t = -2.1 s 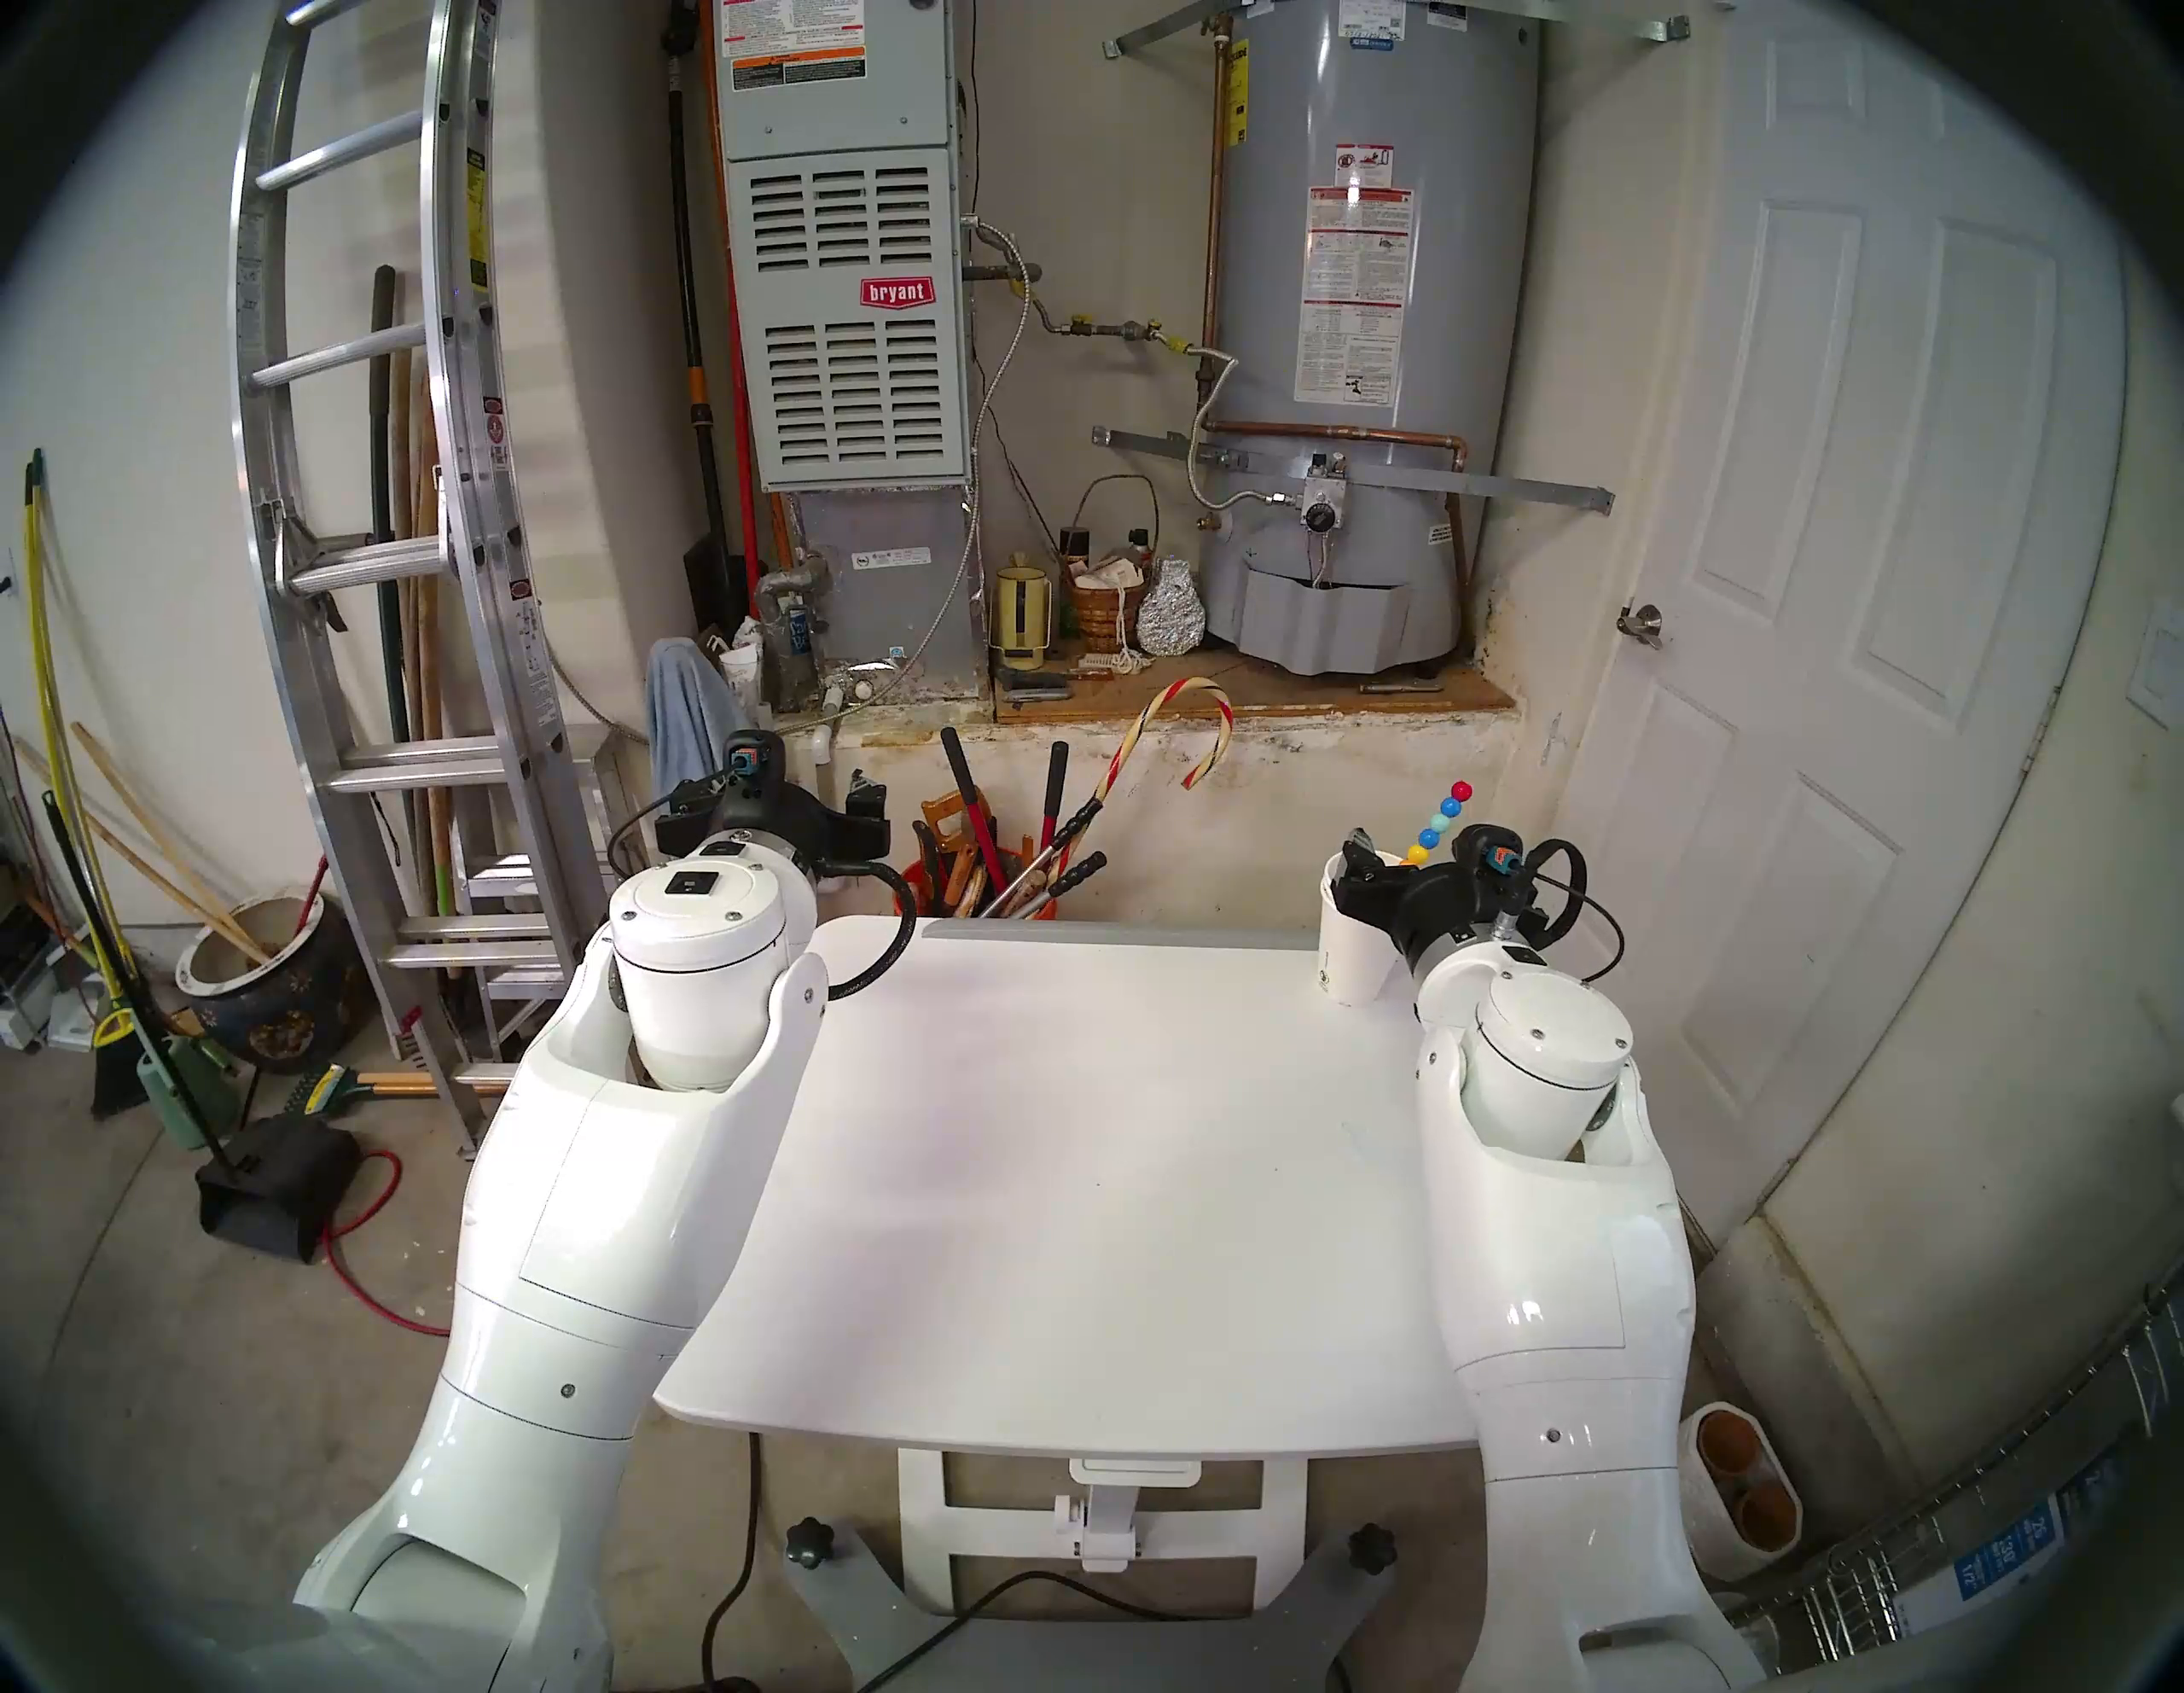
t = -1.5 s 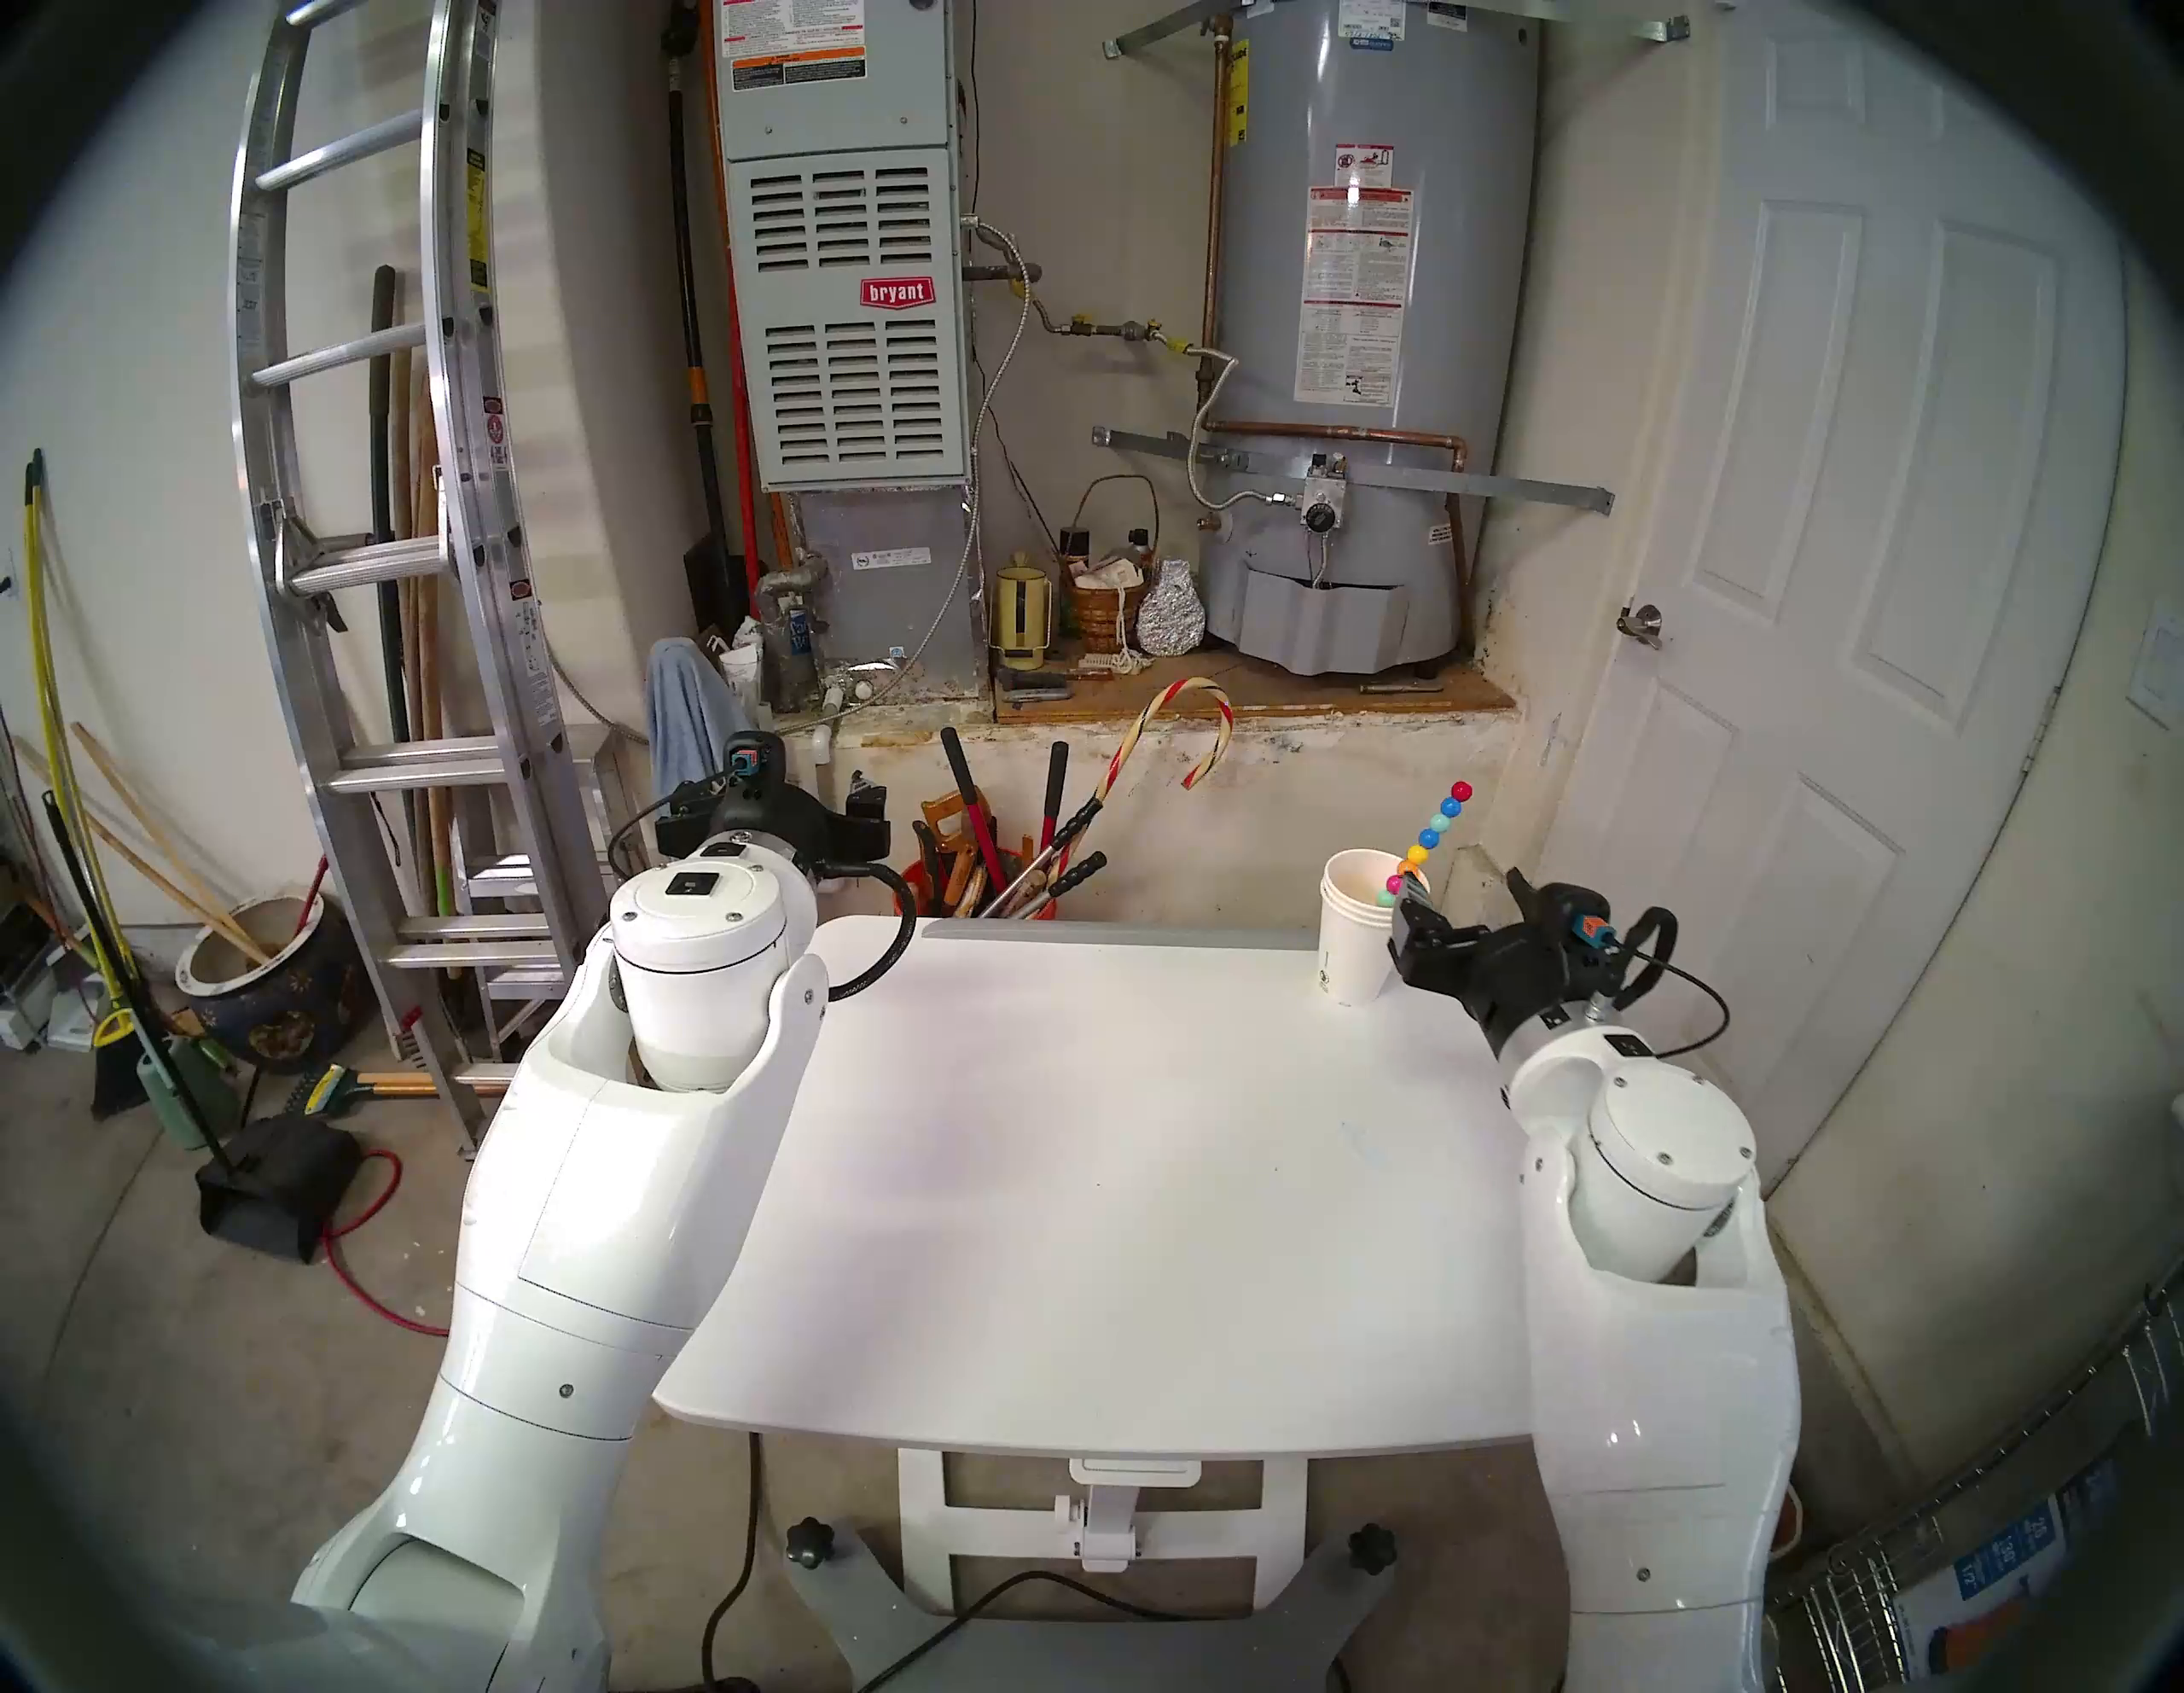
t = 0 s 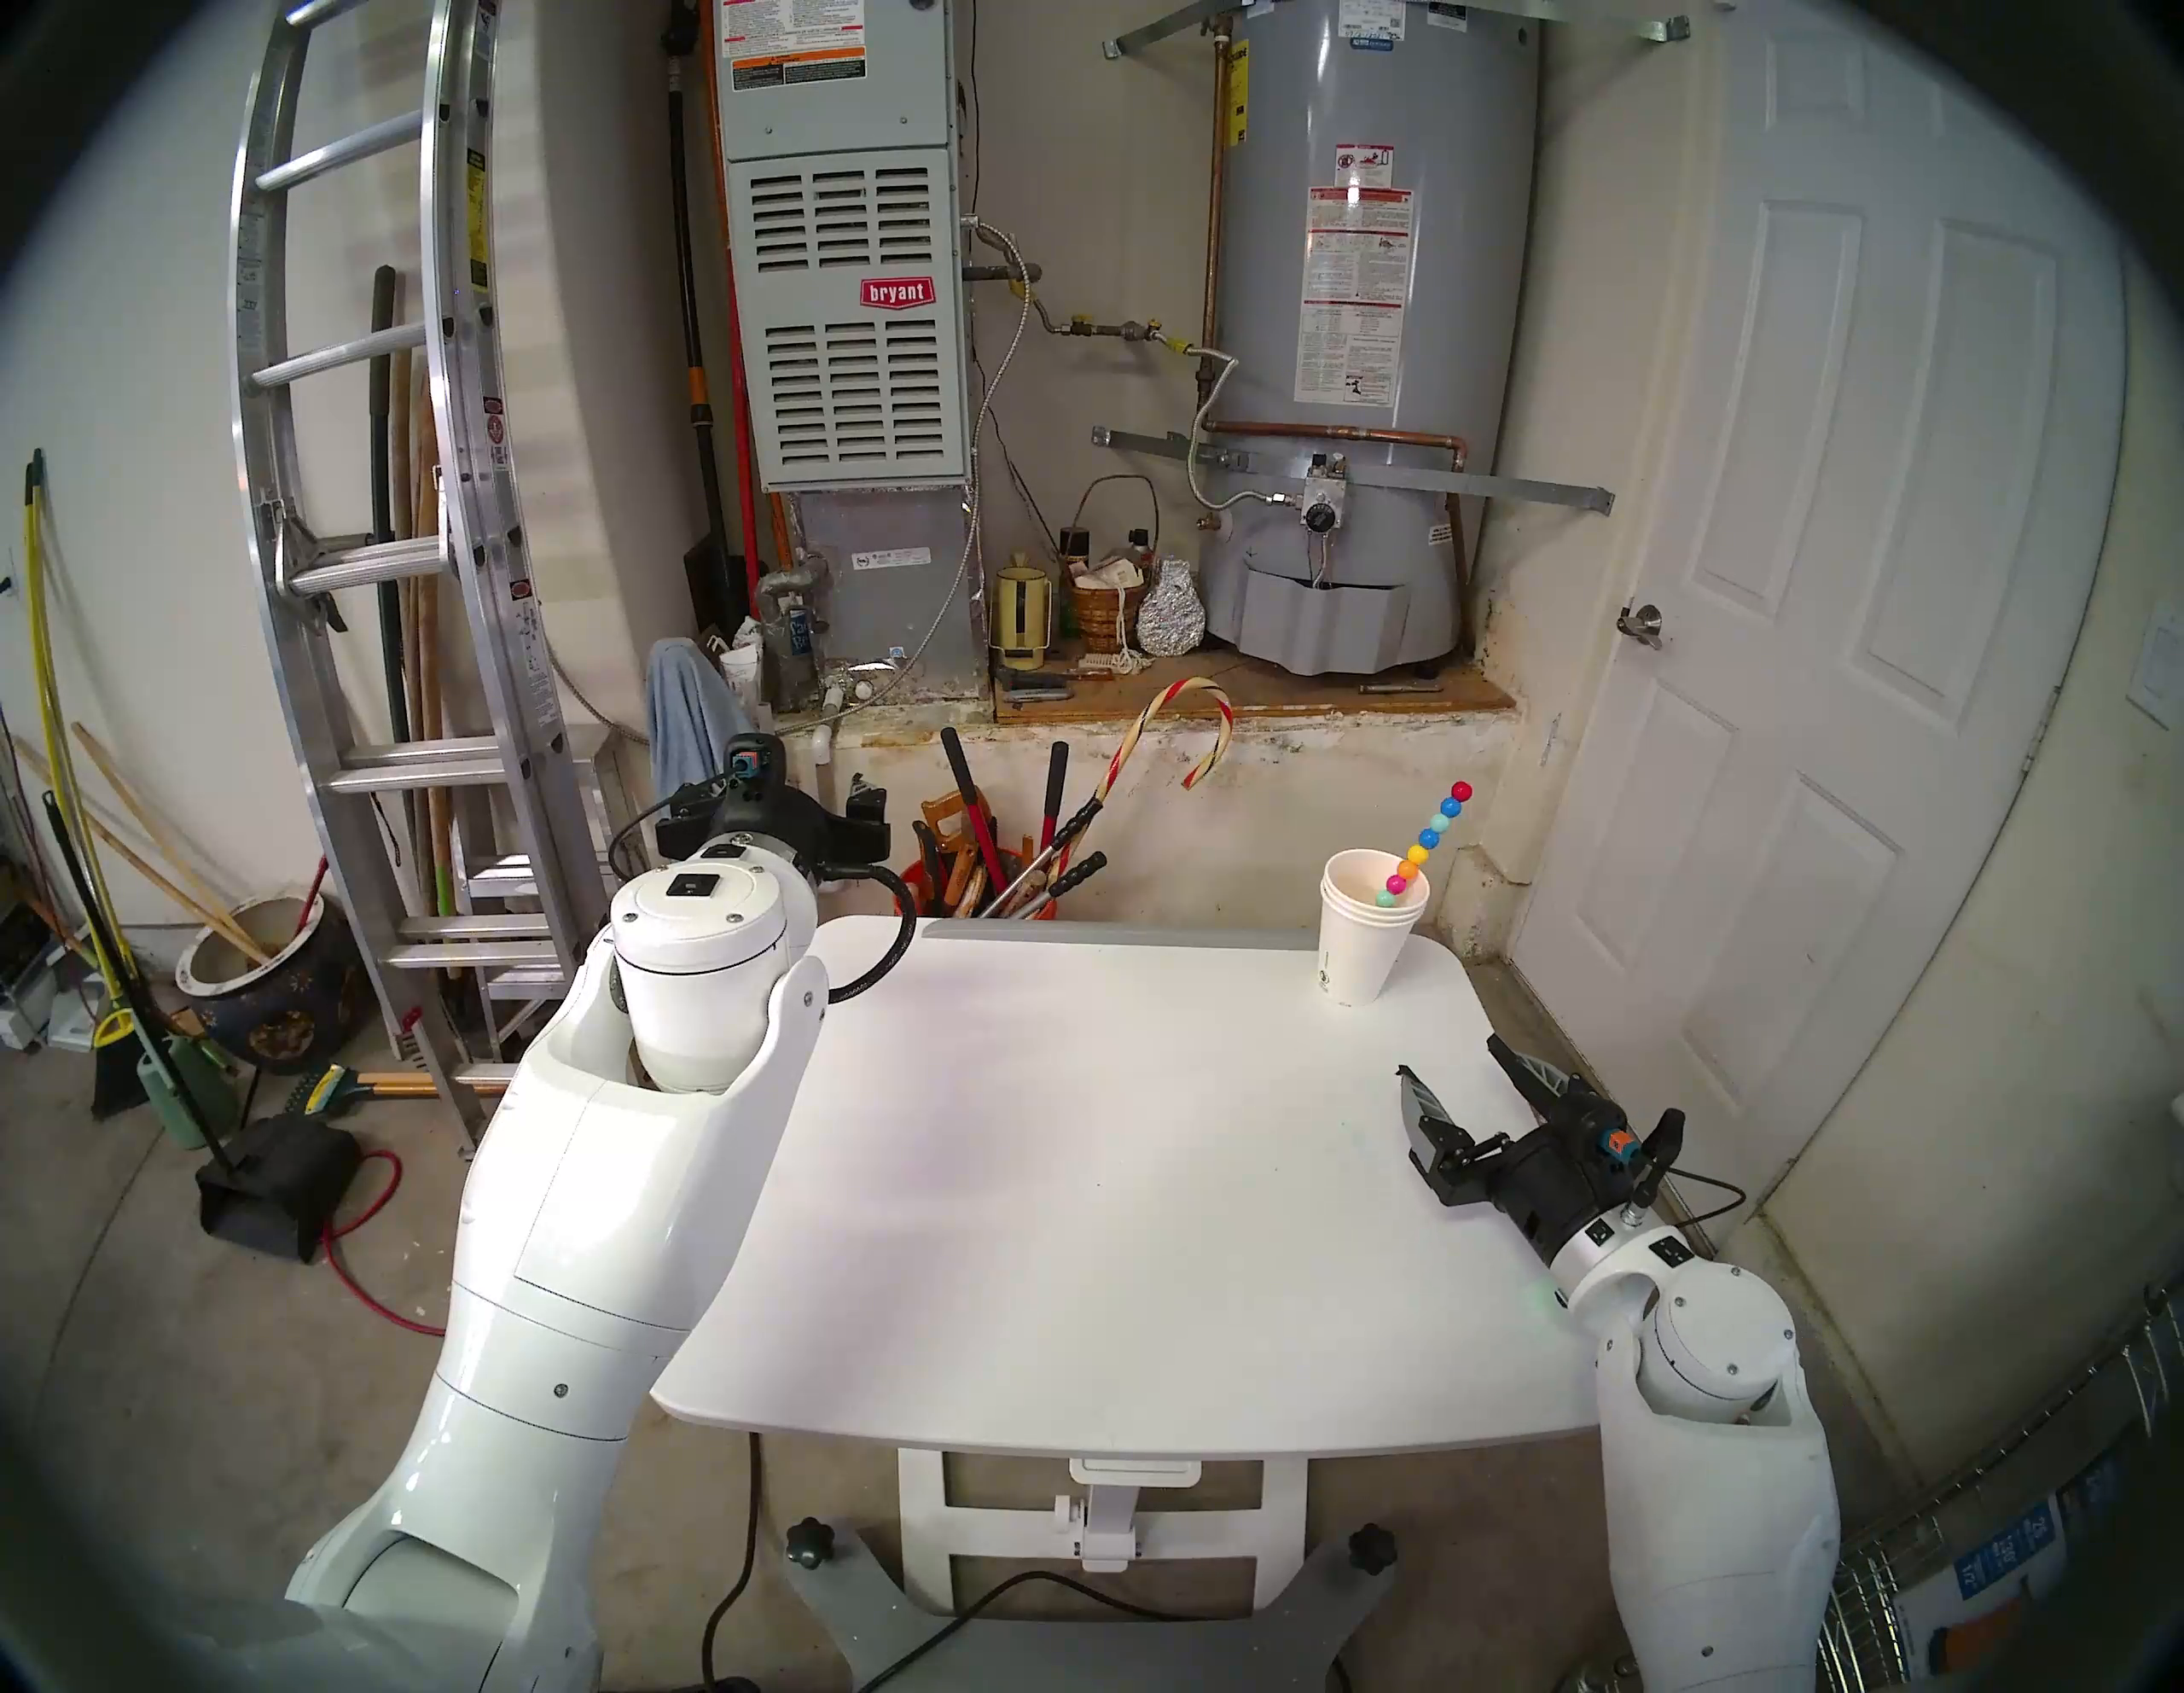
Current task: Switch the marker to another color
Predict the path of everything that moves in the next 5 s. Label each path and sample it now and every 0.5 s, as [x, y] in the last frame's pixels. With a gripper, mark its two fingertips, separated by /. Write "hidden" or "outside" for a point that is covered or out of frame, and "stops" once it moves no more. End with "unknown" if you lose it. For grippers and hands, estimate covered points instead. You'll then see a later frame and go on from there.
robot's right gripper: [1487, 1044]/[1402, 1066] [1462, 1007]/[1383, 1027] [1435, 981]/[1360, 999] [1421, 950]/[1349, 969] [1404, 944]/[1333, 962] [1396, 933]/[1326, 951] [1403, 921]/[1332, 938] [1397, 918]/[1326, 937] [1393, 919]/[1323, 937] stops

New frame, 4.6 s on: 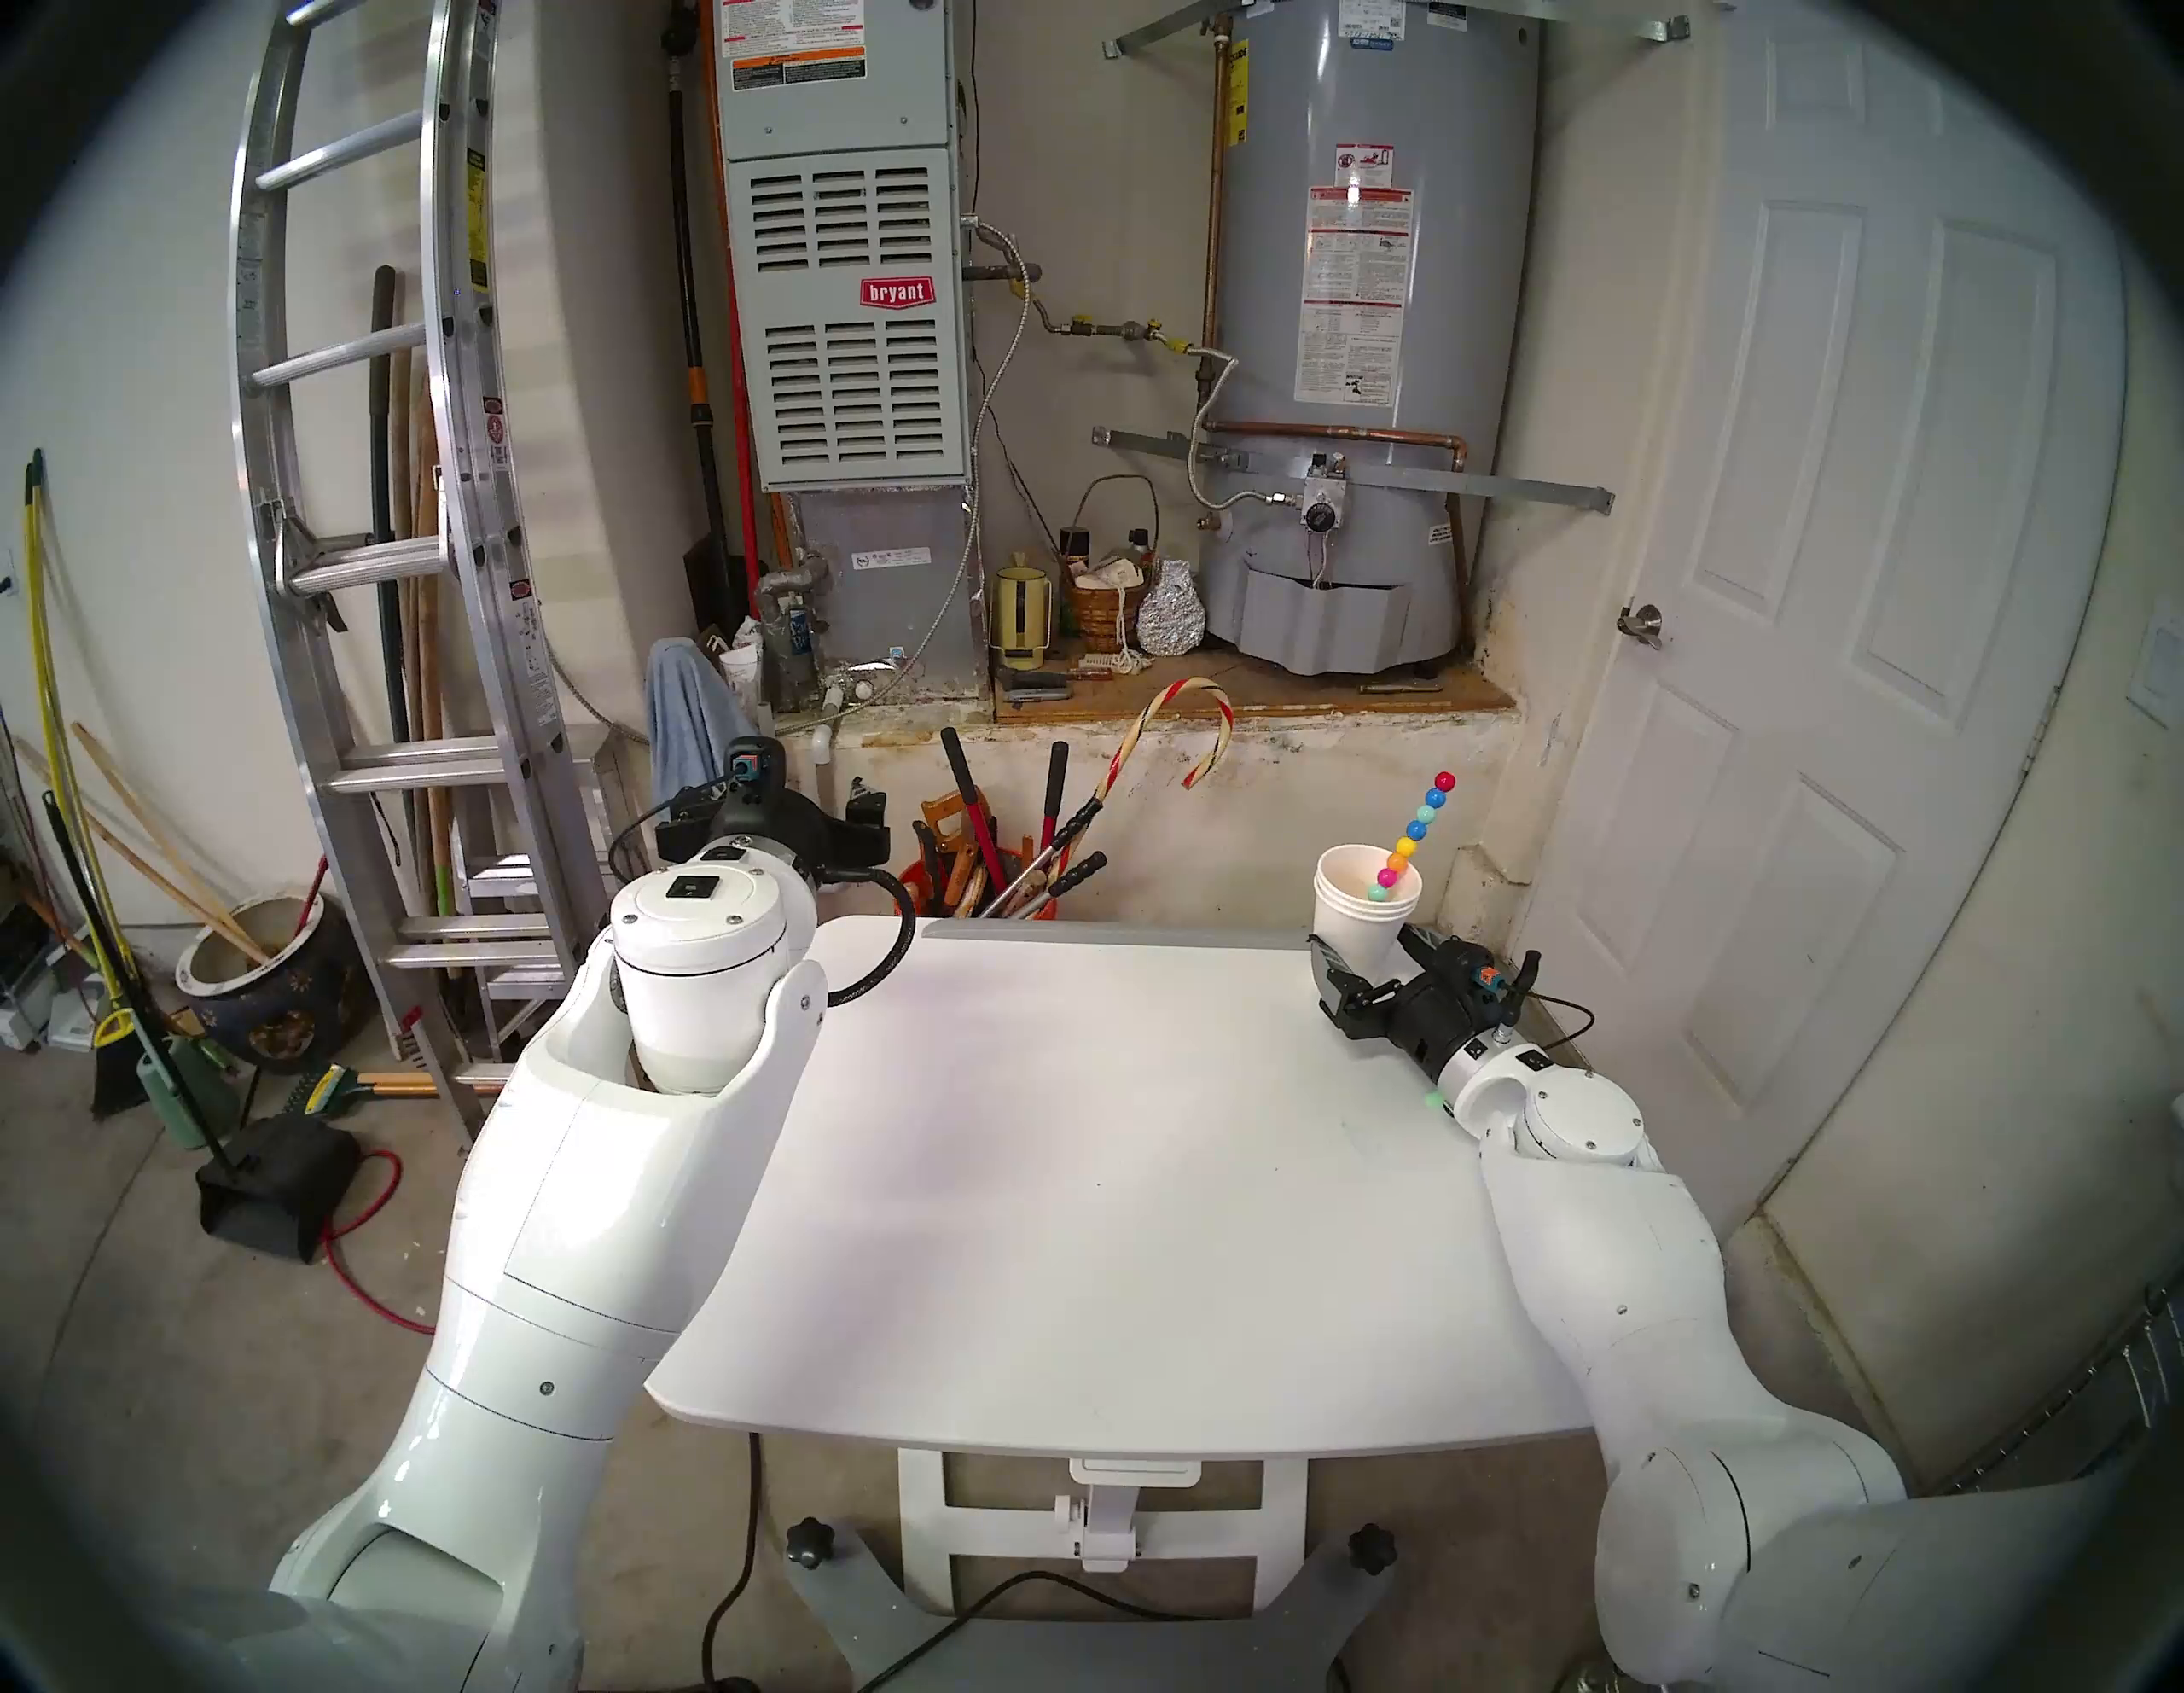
stack of white paper cups: [1362, 922] [1362, 922] [1362, 920] [1362, 917] [1360, 913] [1353, 898] [1330, 863] [1240, 892] [1150, 922] [1074, 958] [1054, 1021]
multicolored stacking bead marker: [1396, 860] [1396, 860] [1397, 860] [1400, 860] [1404, 855] [1397, 840] [1385, 808] [1297, 835] [1210, 862] [1134, 898] [1106, 966]
robot's right gripper: [1382, 917]/[1311, 935] [1379, 911]/[1309, 931] [1377, 910]/[1307, 929] [1374, 905]/[1303, 923] [1364, 900]/[1304, 916] [1351, 890]/[1306, 905] [1328, 824]/[1287, 844] [1206, 827]/[1171, 853] [1096, 899]/[1066, 930] [1054, 949]/[1021, 986] [1044, 1007]/[1007, 1046]

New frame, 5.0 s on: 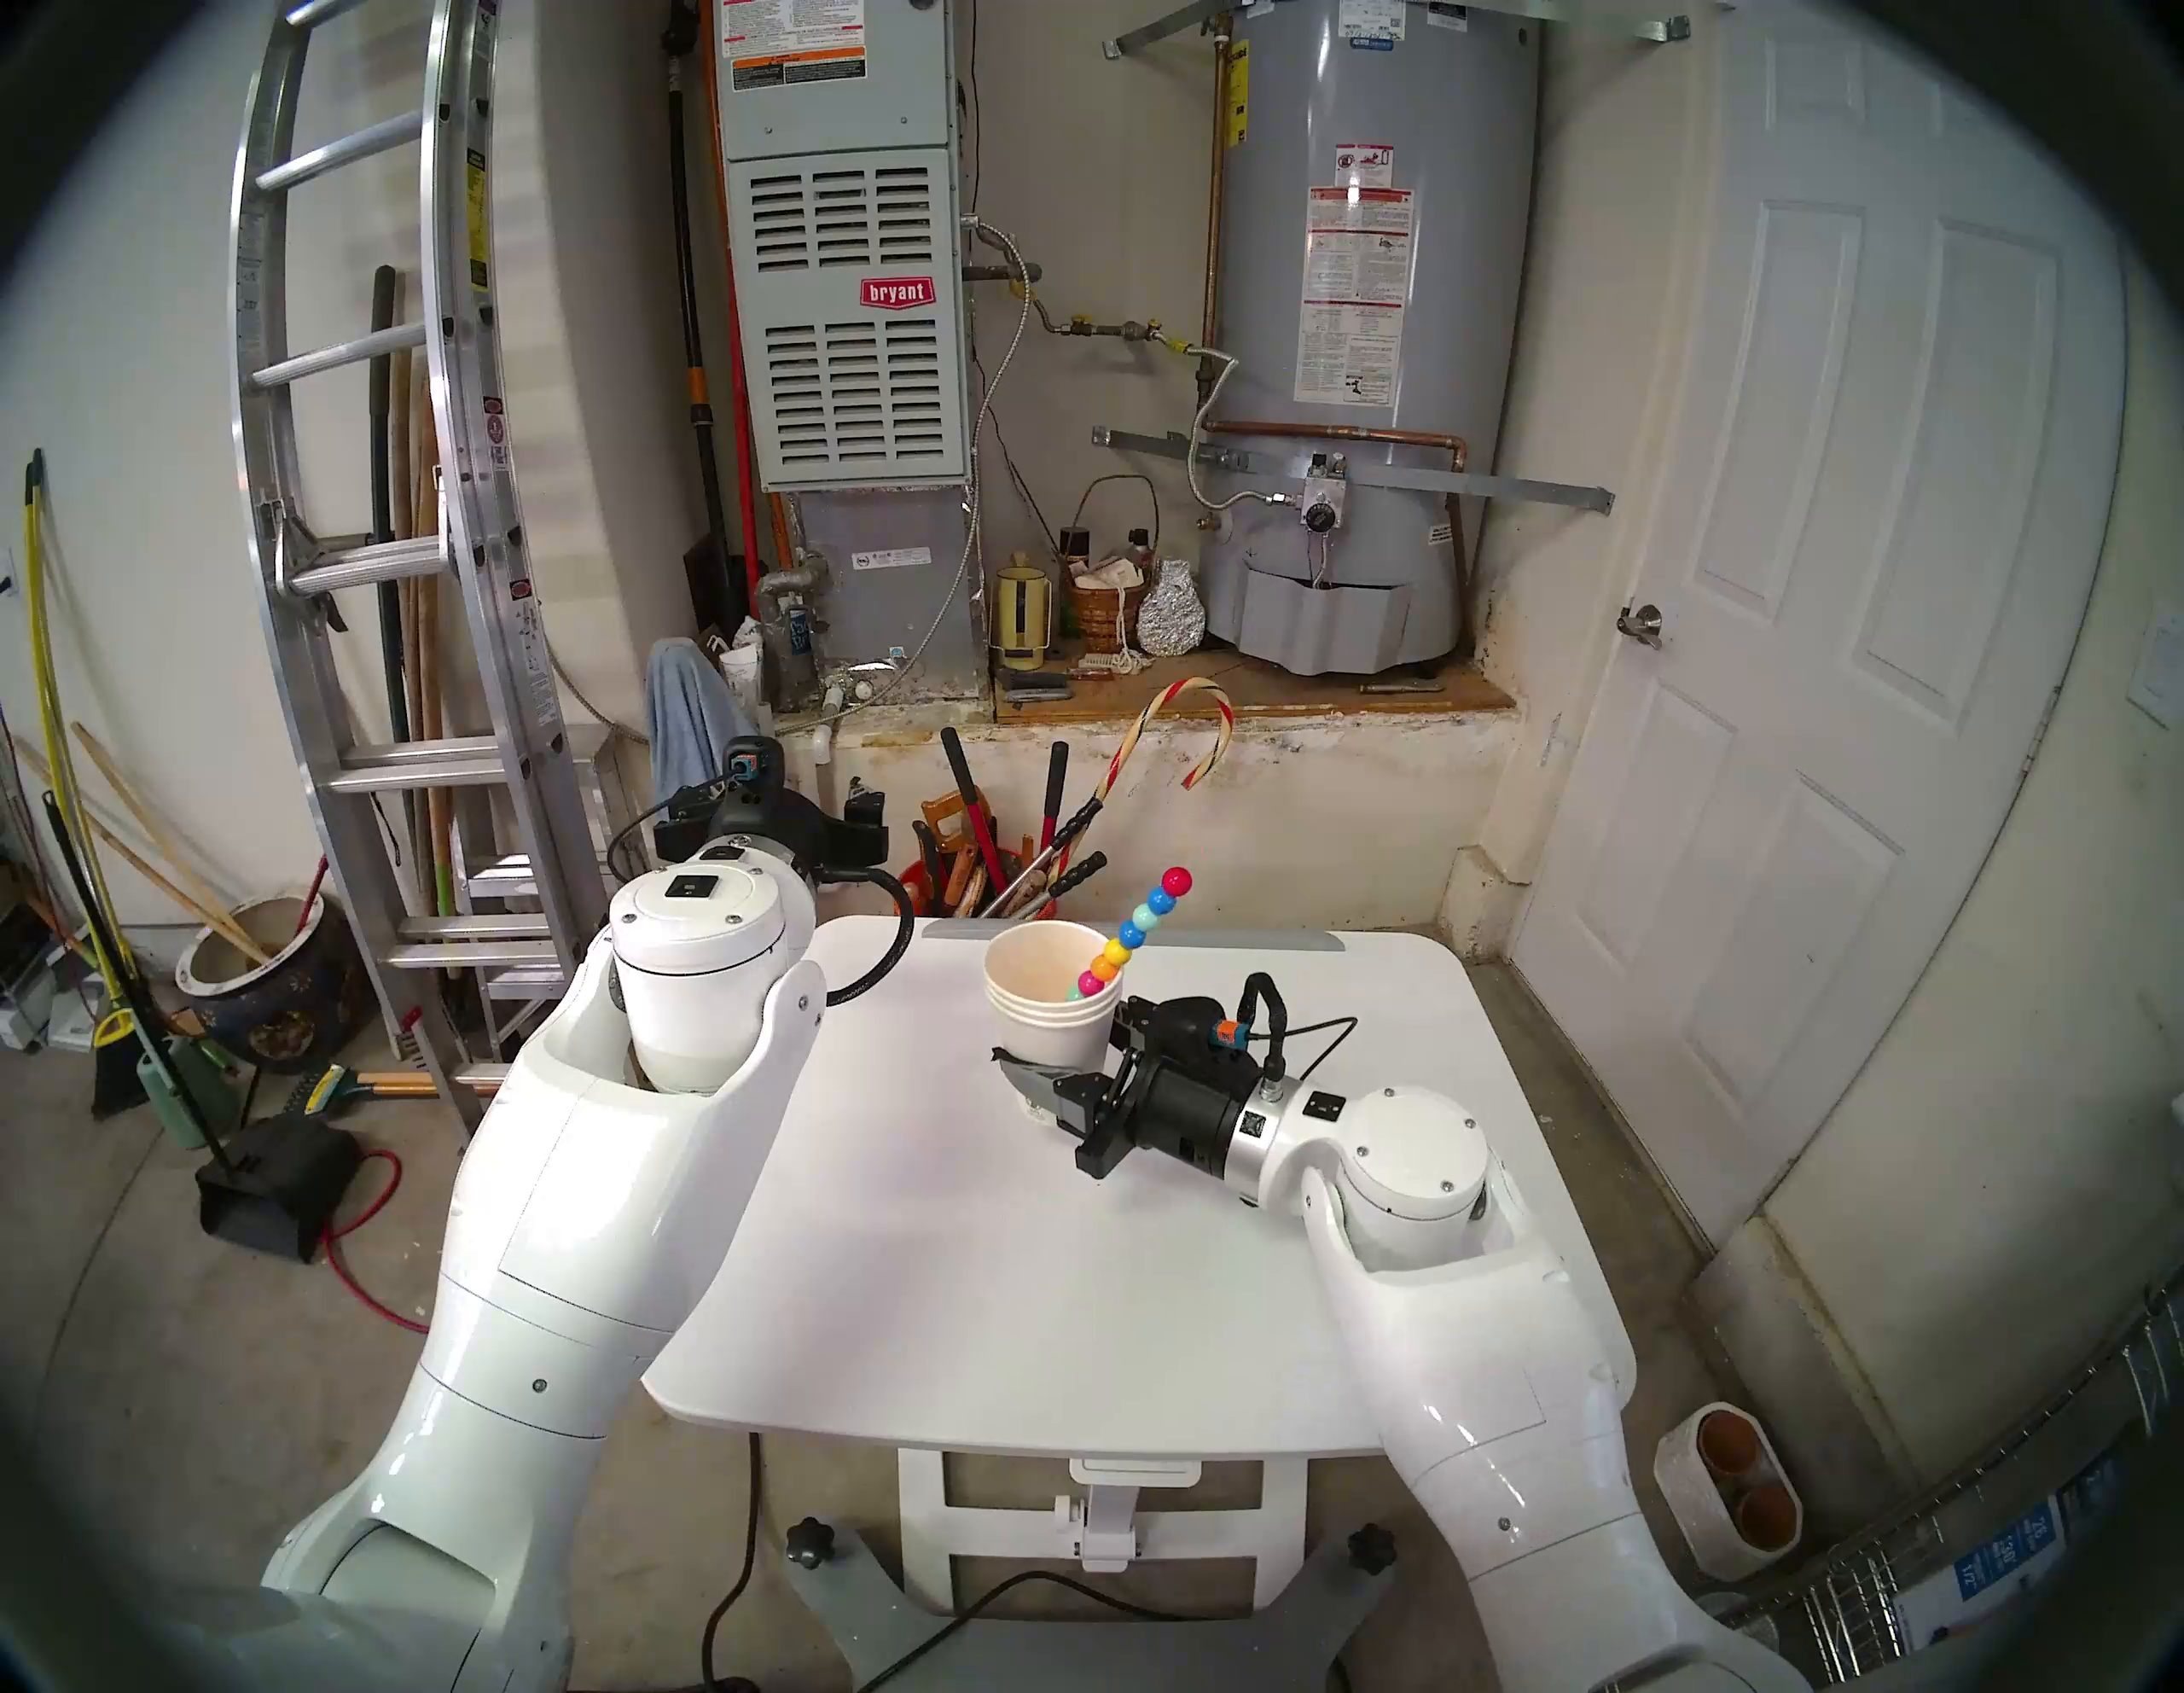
stack of white paper cups: [1054, 1021] [1051, 1069] [1051, 1109] [1051, 1109] [1065, 1116] [1078, 1120] [1083, 1120] [1102, 1122] [1097, 1128] stops
multicolored stacking bead marker: [1106, 966] [1101, 1017] [1099, 1065] [1099, 1068] [1116, 1075] [1133, 1079] [1137, 1077] [1158, 1075] [1147, 1073] stops
robot's right gripper: [1044, 1007]/[1007, 1046] [1047, 1058]/[1009, 1099] [1047, 1089]/[1010, 1133] [1047, 1092]/[1011, 1136] [1055, 1098]/[1017, 1144] [1068, 1107]/[1028, 1154] [1085, 1113]/[1024, 1182] [1125, 1119]/[1065, 1186] [1126, 1143]/[1065, 1212] [1119, 1144]/[1060, 1214] [1155, 1167]/[1096, 1241]

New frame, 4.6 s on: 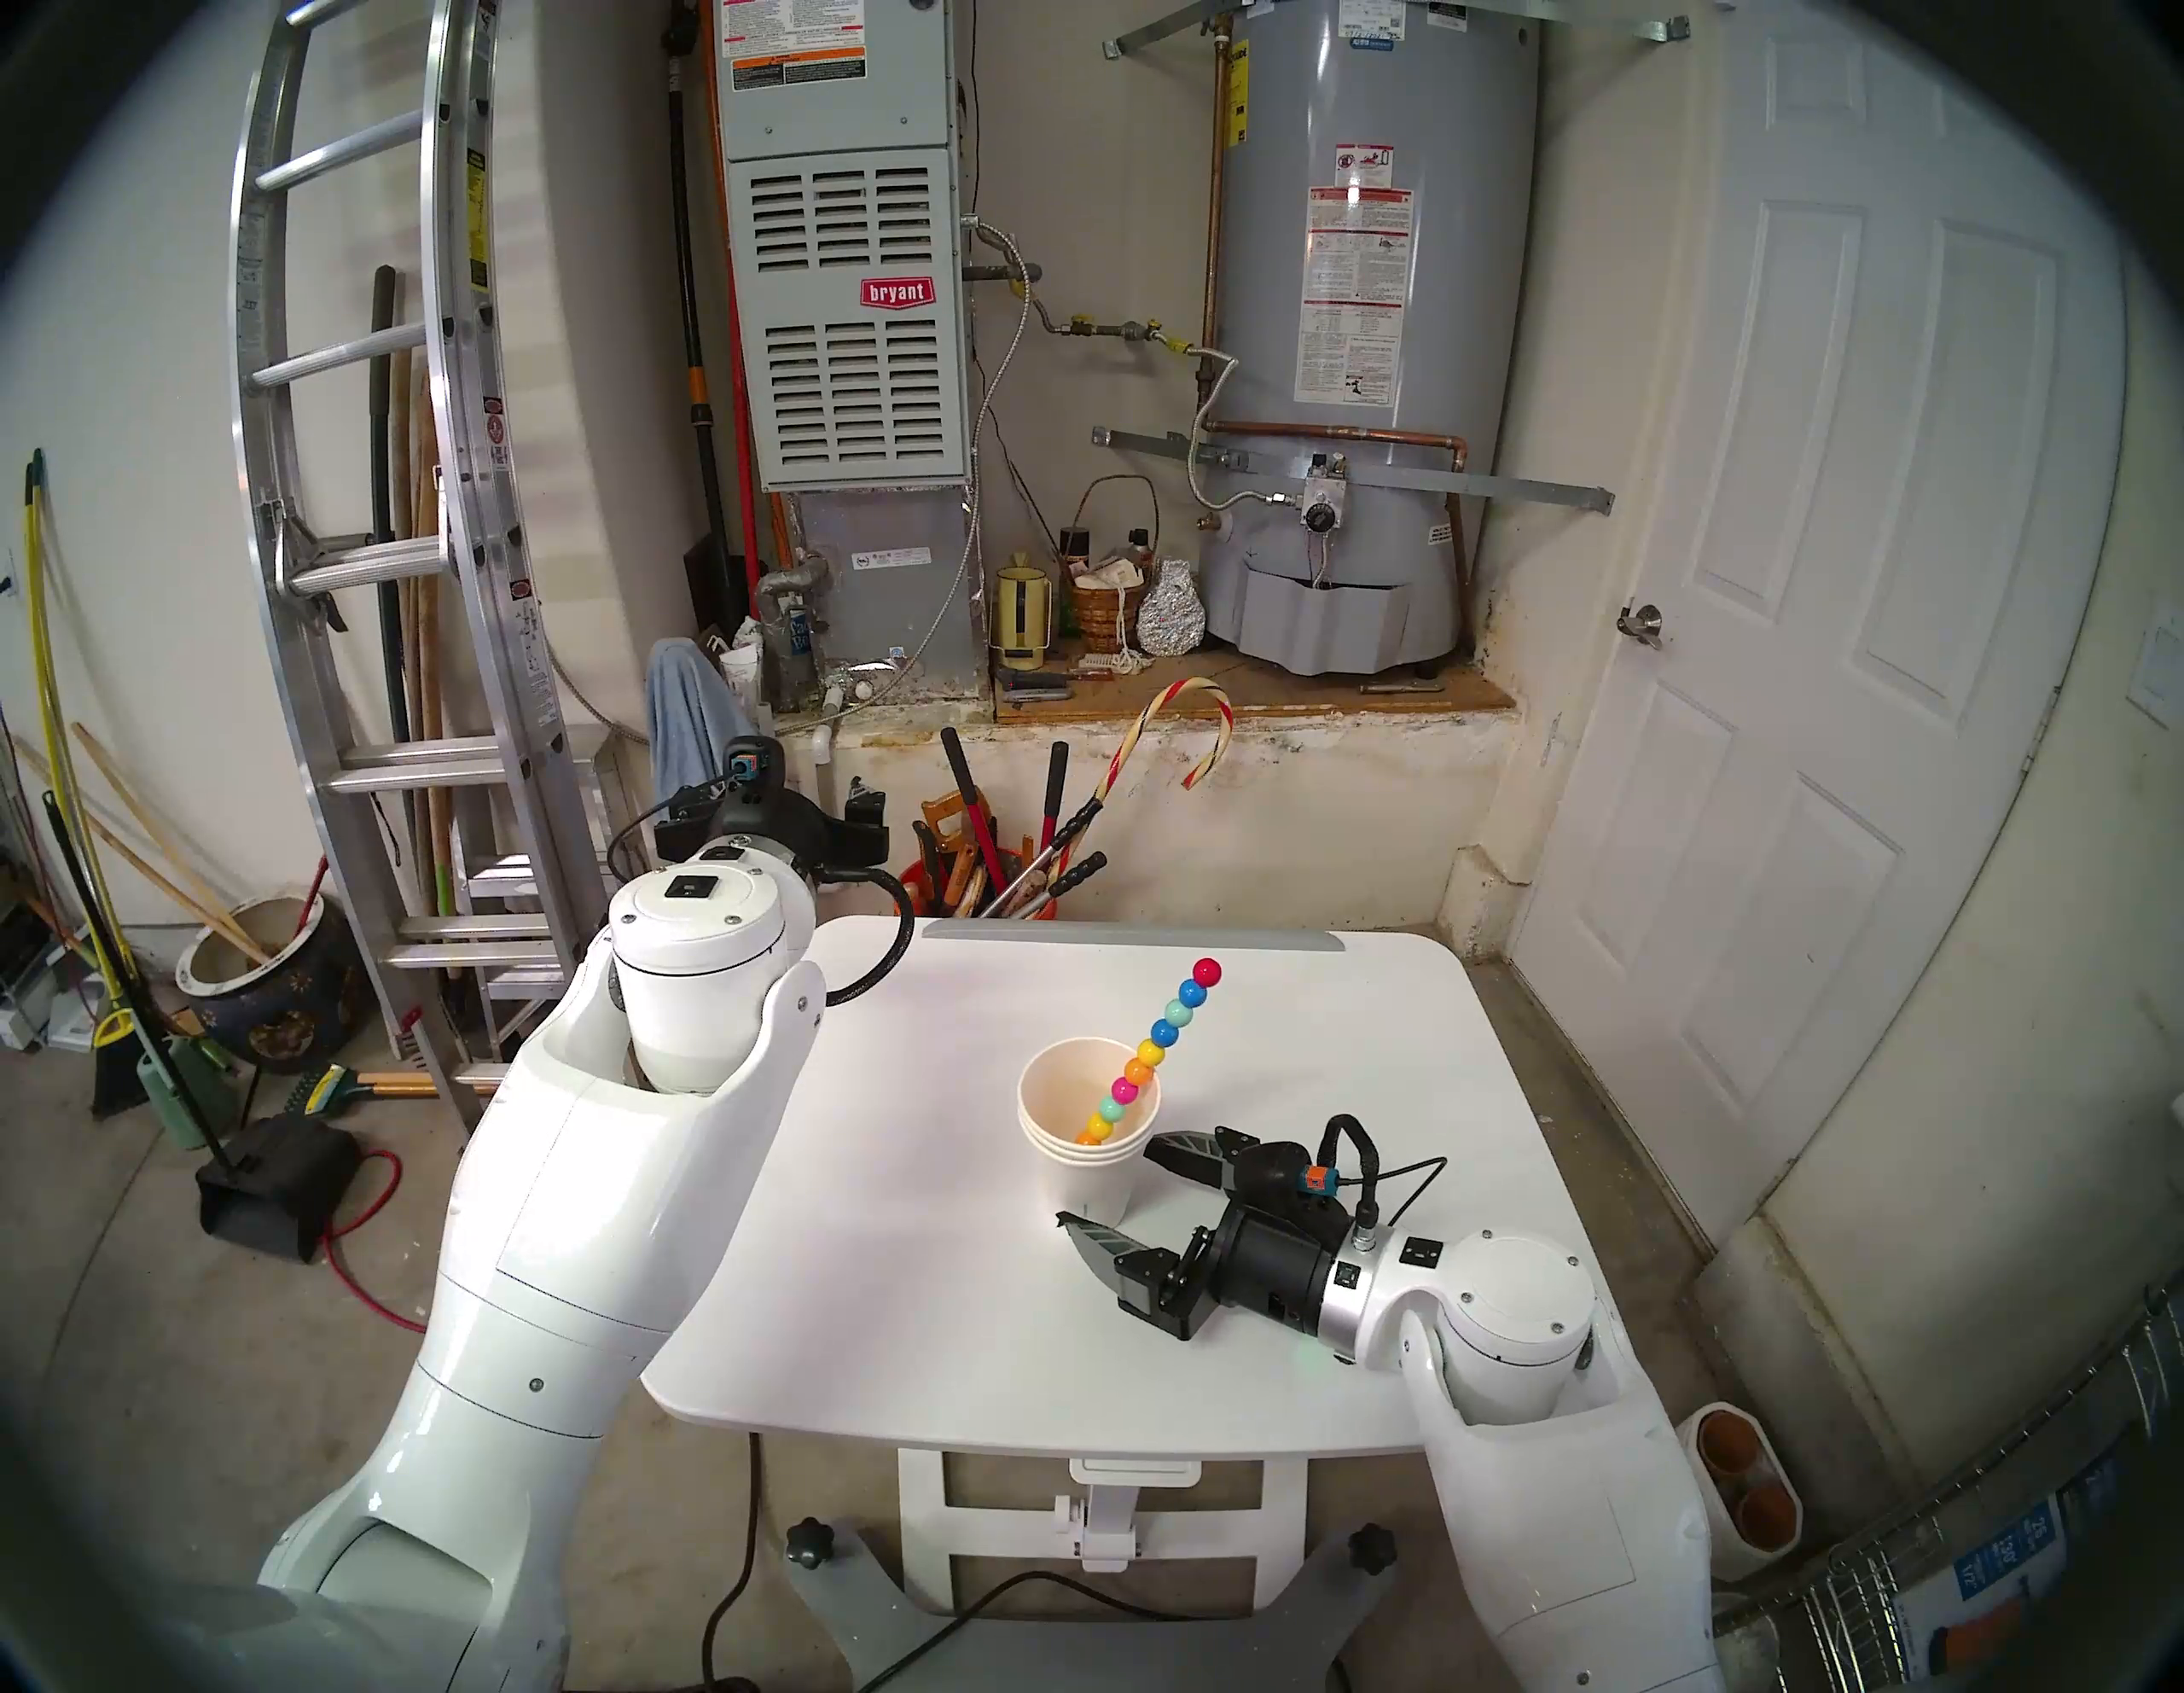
robot's right gripper: [1128, 1145]/[1068, 1216] [1166, 1168]/[1106, 1242] [1259, 1167]/[1195, 1241] [1386, 1118]/[1312, 1184] [1453, 979]/[1370, 1031] [1428, 899]/[1346, 947] [1432, 889]/[1358, 943] [1427, 953]/[1362, 996] [1385, 1016]/[1328, 1052] [1312, 1049]/[1259, 1083] [1269, 1025]/[1216, 1065]

